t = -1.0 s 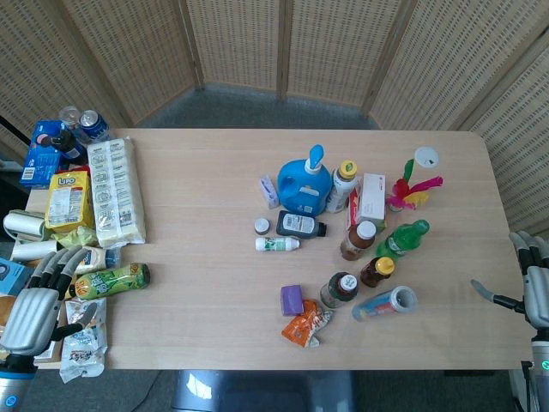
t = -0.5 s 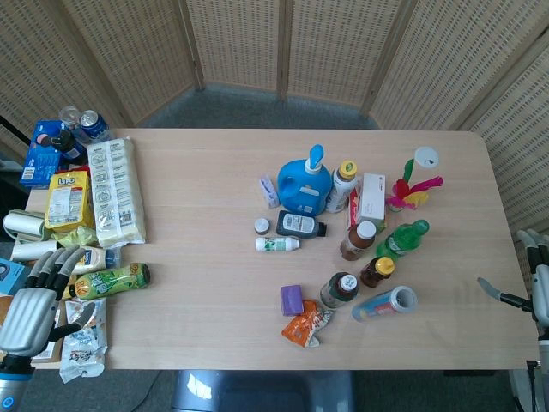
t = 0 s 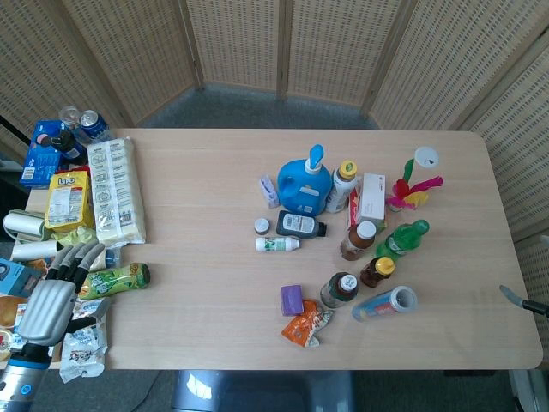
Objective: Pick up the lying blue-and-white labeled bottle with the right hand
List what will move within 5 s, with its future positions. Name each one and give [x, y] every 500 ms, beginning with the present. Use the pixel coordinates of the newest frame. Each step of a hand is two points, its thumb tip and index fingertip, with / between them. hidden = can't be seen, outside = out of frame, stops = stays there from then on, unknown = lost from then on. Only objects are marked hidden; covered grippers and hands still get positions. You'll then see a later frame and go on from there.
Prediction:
blue-and-white labeled cylindrical bottle: [385, 304] [385, 304] [385, 304] [385, 304] [385, 304] [385, 304] [385, 304] [385, 304] [384, 305] [387, 303] [394, 296]
left robot hand: [109, 300]/[104, 245] [118, 297]/[113, 243] [117, 297]/[112, 244] [119, 298]/[115, 245] [110, 299]/[105, 246] [104, 300]/[98, 247] [101, 301]/[94, 248] [97, 303]/[90, 249] [92, 303]/[84, 250] [87, 302]/[77, 249] [84, 301]/[73, 249]
right robot hand: [501, 287]/[542, 238] [500, 304]/[536, 254] [490, 312]/[521, 262] [465, 323]/[487, 270] [435, 324]/[450, 268] [412, 325]/[423, 267] [398, 325]/[407, 265] [381, 327]/[386, 264] [371, 324]/[374, 261] [373, 312]/[377, 264] [381, 303]/[388, 279]

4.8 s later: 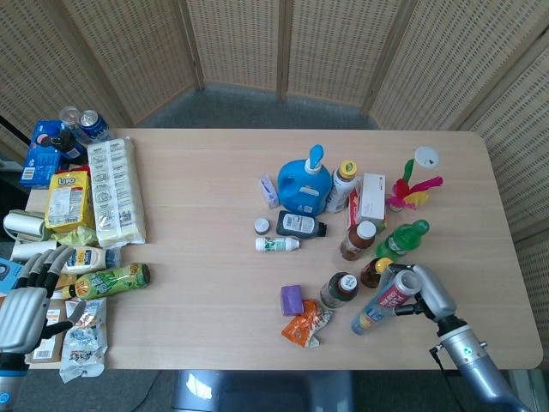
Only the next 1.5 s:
blue-and-white labeled cylindrical bottle: [388, 301] [403, 289] [421, 274] [442, 252]
right robot hand: [376, 307]/[381, 283] [390, 296]/[398, 273] [405, 282]/[416, 259] [423, 261]/[434, 239]

